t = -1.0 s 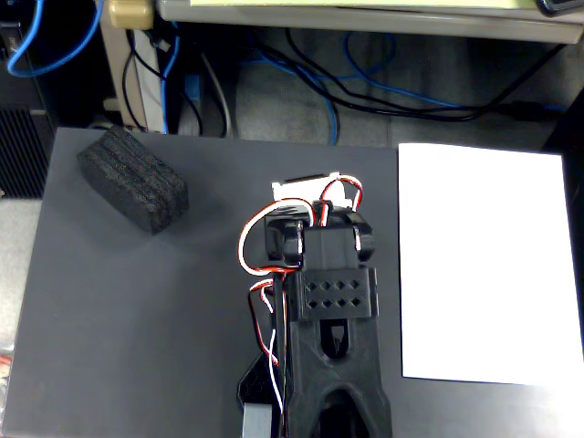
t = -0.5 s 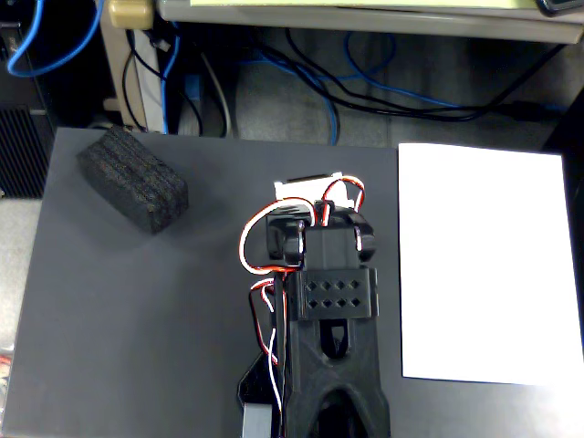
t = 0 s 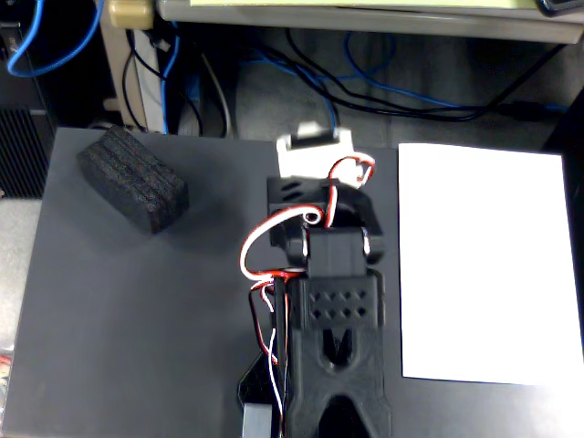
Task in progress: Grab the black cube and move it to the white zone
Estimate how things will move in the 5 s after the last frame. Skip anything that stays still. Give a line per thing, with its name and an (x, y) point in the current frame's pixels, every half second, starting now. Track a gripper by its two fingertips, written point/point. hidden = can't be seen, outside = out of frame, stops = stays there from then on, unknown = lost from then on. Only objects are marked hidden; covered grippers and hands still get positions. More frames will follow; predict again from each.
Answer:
white robot gripper: (311, 127)/(307, 124) (331, 50)/(327, 47) outside (83, 103)/(150, 73) (67, 188)/(171, 115) (82, 181)/(190, 109) (87, 202)/(180, 135) (105, 239)/(187, 172) (254, 210)/(313, 148) (403, 180)/(438, 124) (517, 164)/(533, 112)

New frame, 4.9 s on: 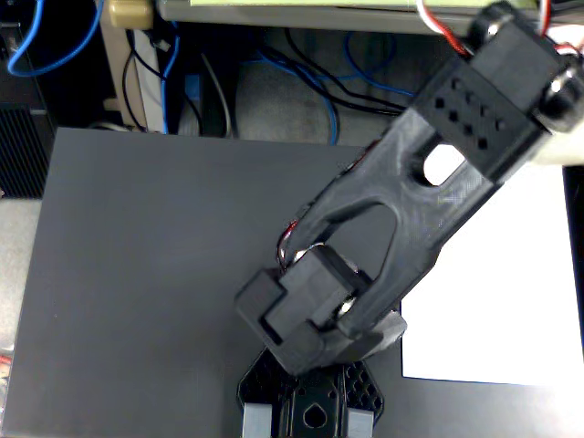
black foam block: hidden hidden (501, 195) (494, 236) (501, 238) (500, 241) stops
white robot gripper: (522, 157)/(538, 105) (497, 193)/(513, 141) (473, 228)/(488, 178) (462, 265)/(484, 214) (470, 266)/(491, 214) (502, 211)/(521, 146) (534, 157)/(551, 78) (474, 120)/(482, 63) (392, 87)/(390, 63) (337, 95)/(329, 90) (323, 163)/(316, 161)

